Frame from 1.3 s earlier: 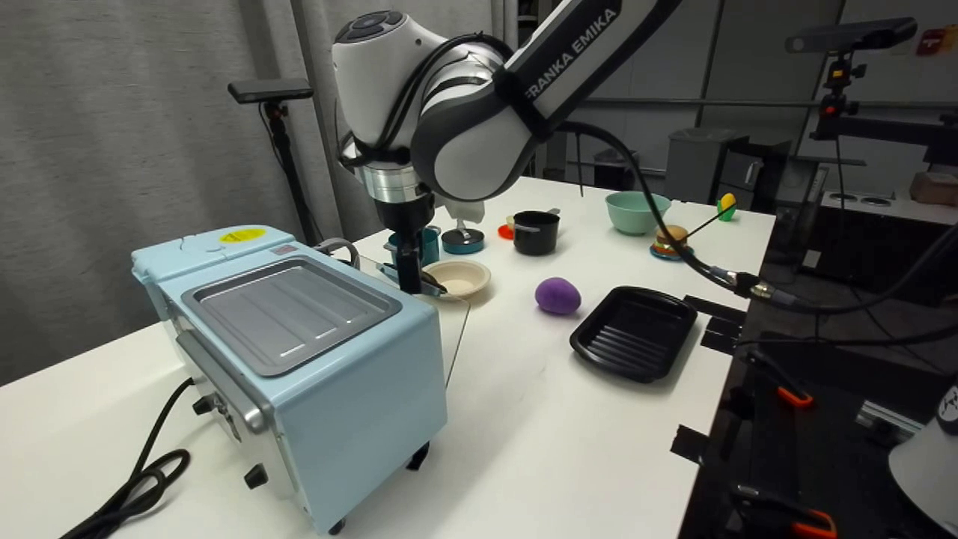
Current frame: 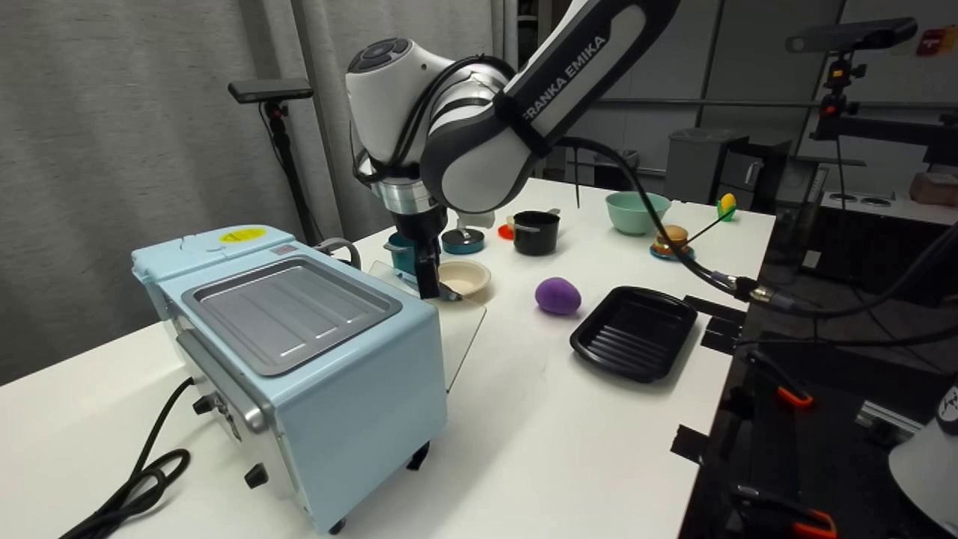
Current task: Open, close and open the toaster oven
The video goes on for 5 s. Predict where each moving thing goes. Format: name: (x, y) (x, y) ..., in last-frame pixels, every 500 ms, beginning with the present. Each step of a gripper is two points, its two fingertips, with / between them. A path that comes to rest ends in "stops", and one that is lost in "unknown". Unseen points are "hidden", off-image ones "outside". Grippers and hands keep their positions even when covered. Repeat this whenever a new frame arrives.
glass toaster oven door with blue handle: (413, 320) (418, 324) (421, 328) (425, 343) stops
gripper: (434, 252)/(435, 292) (443, 260)/(447, 299) (447, 267)/(452, 305) (438, 303)/(445, 345) (435, 304)/(442, 346) (433, 300)/(441, 342) (432, 277)/(441, 319) (433, 258)/(441, 300) (441, 235)/(445, 275) (445, 225)/(446, 264) (457, 231)/(458, 270)

